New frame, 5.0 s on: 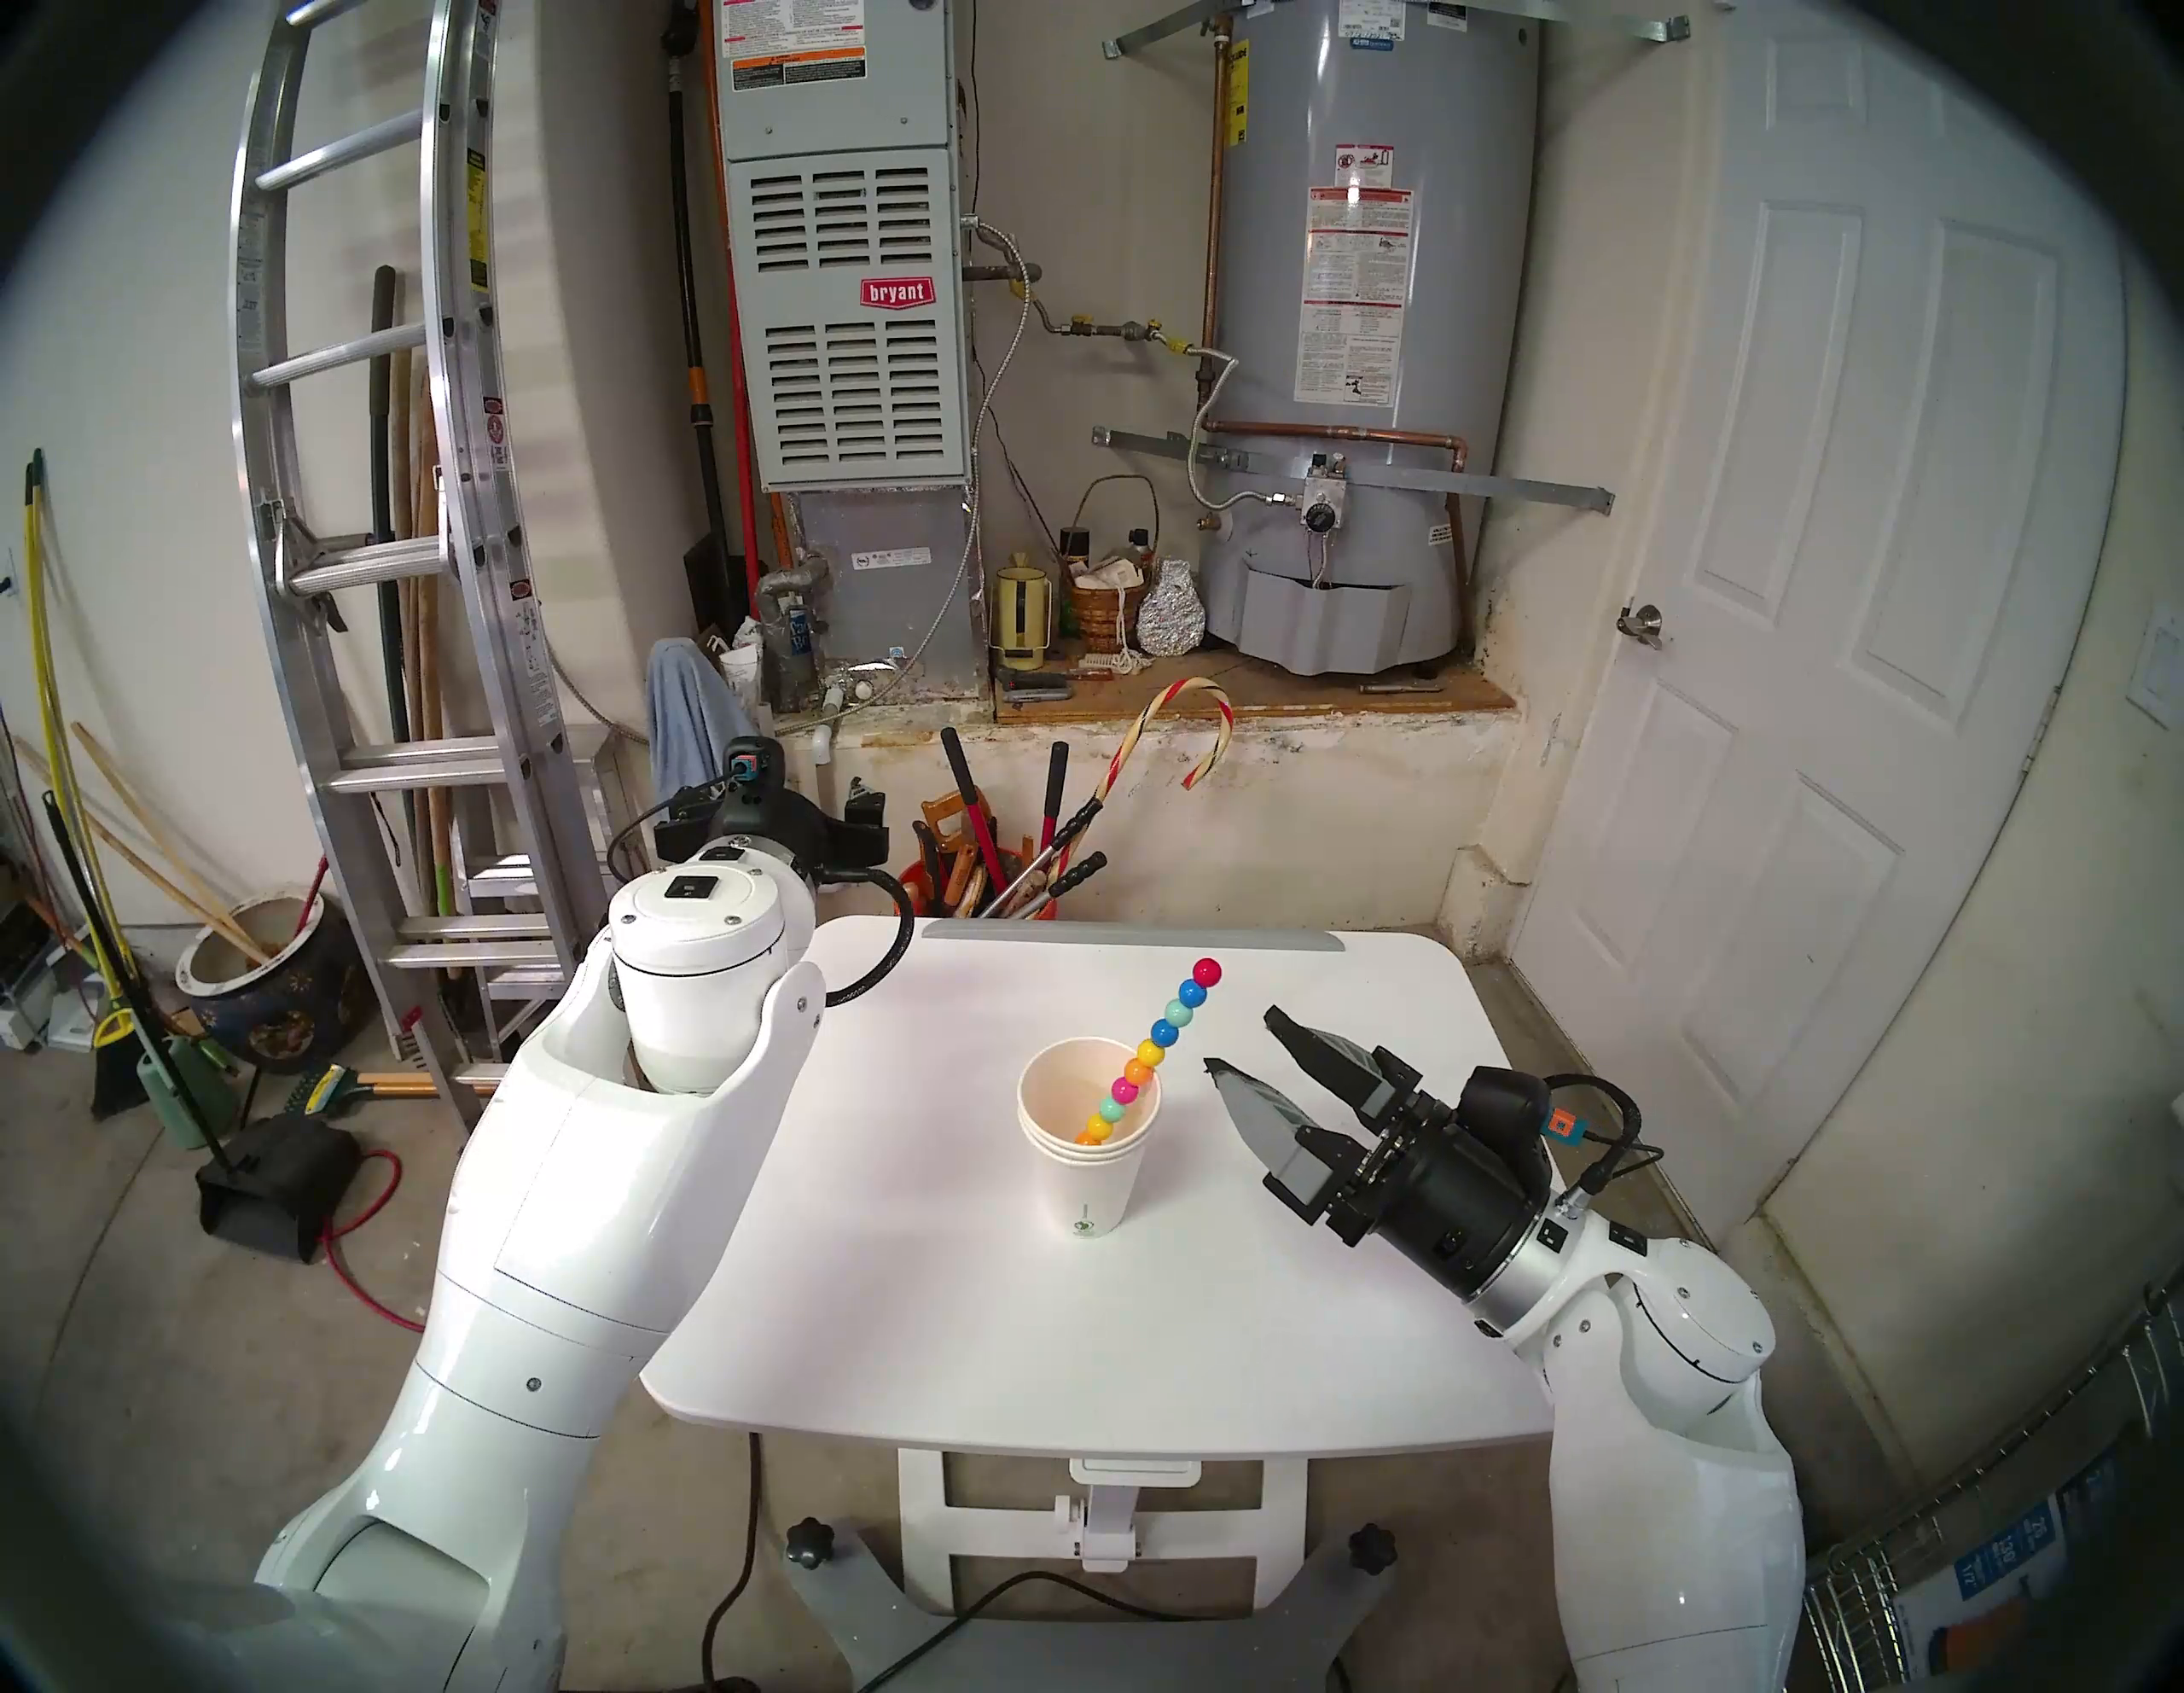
multicolored stacking bead marker: [1136, 1072] [1136, 1072] [1136, 1072] [1140, 1079] [1143, 1080] [1145, 1055] [1146, 1029] [1154, 973] [1174, 874] [1130, 808] [1091, 801]
robot's right gripper: [1269, 1025]/[1216, 1065] [1232, 1015]/[1177, 1053] [1212, 990]/[1156, 1026] [1197, 989]/[1161, 1014] [1182, 992]/[1161, 1008] [1166, 972]/[1154, 981] [1173, 944]/[1167, 948] [1183, 878]/[1177, 881] [1197, 760]/[1191, 763] [1132, 685]/[1126, 687] [1091, 680]/[1085, 684]

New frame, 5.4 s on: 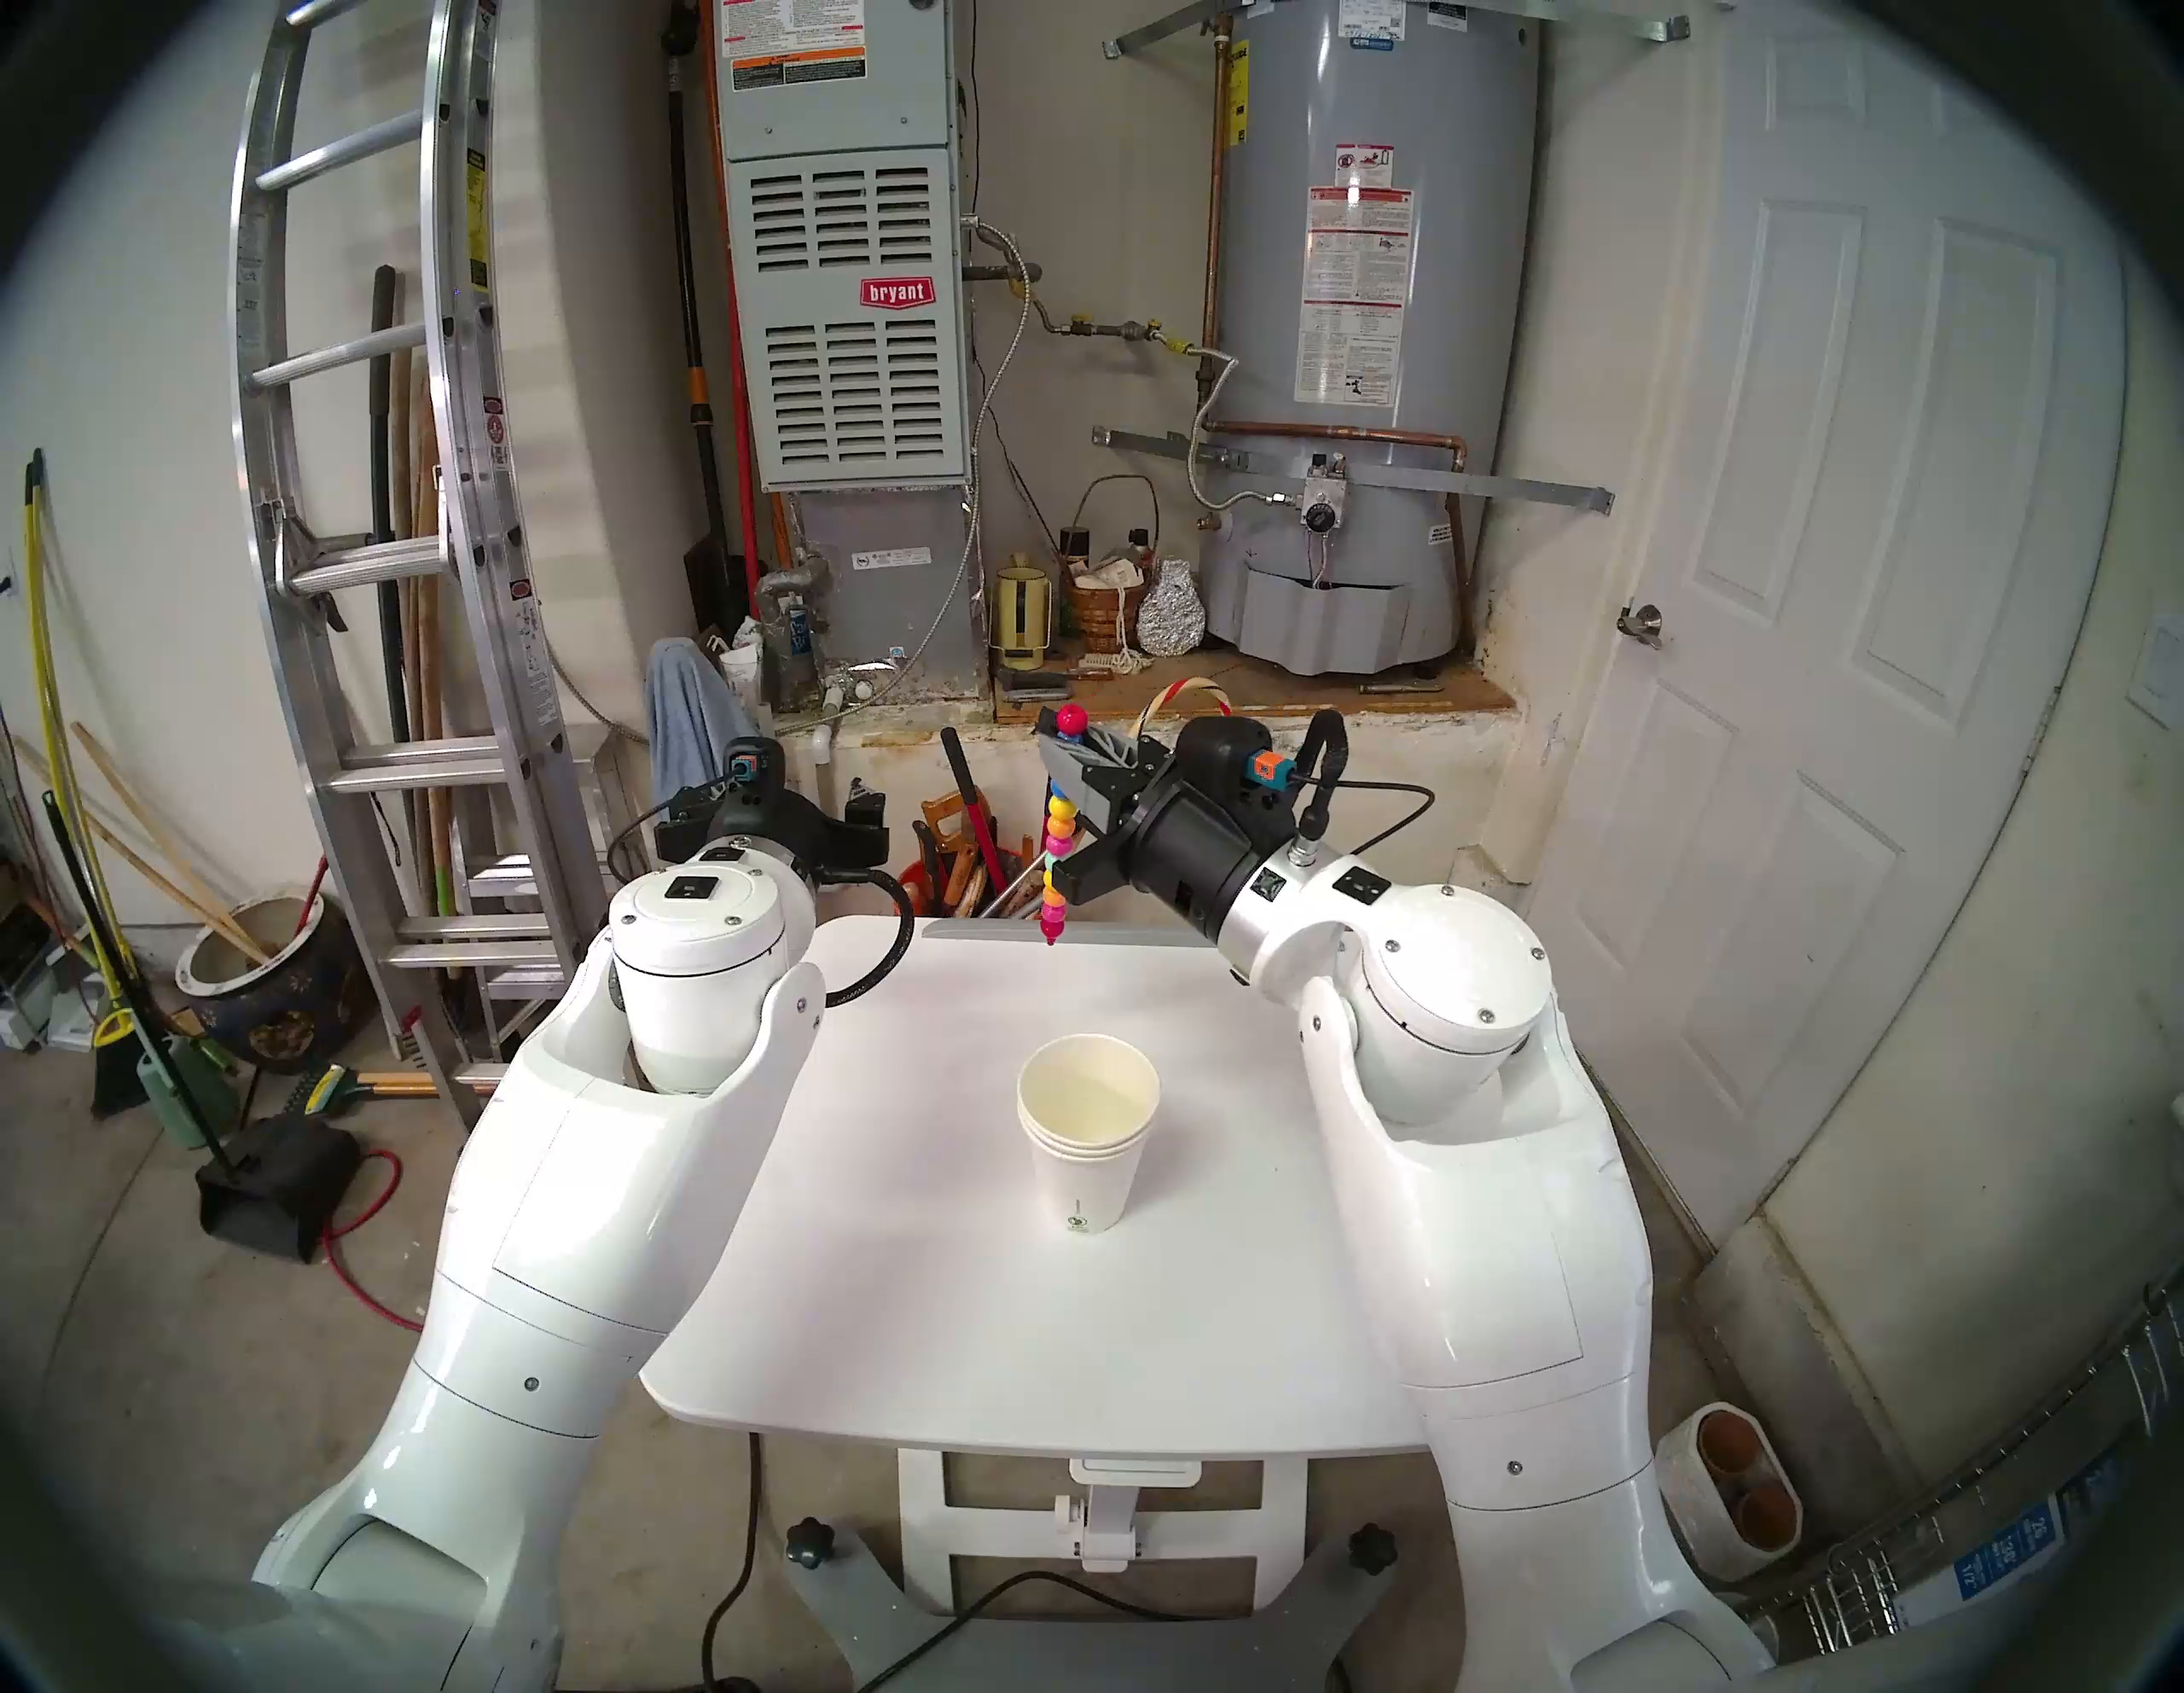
multicolored stacking bead marker: [1061, 826] [1058, 788] [1034, 781] [1011, 773] [991, 760] [979, 741] [960, 741] stops
robot's left gripper: [746, 778]/[851, 780] [751, 778]/[856, 780] [758, 769]/[858, 780] [773, 770]/[869, 789] [788, 784]/[884, 810] [844, 805]/[939, 839] [866, 793]/[962, 828] [896, 789]/[991, 824] [900, 770]/[996, 802] [912, 770]/[1000, 800] [932, 776]/[974, 790]
robot's right gripper: [1047, 723]/[1041, 726] [1042, 673]/[1035, 676] [1050, 647]/[1044, 650] [996, 657]/[990, 660] [971, 644]/[966, 647] [956, 628]/[950, 631] [936, 631]/[930, 634] stops

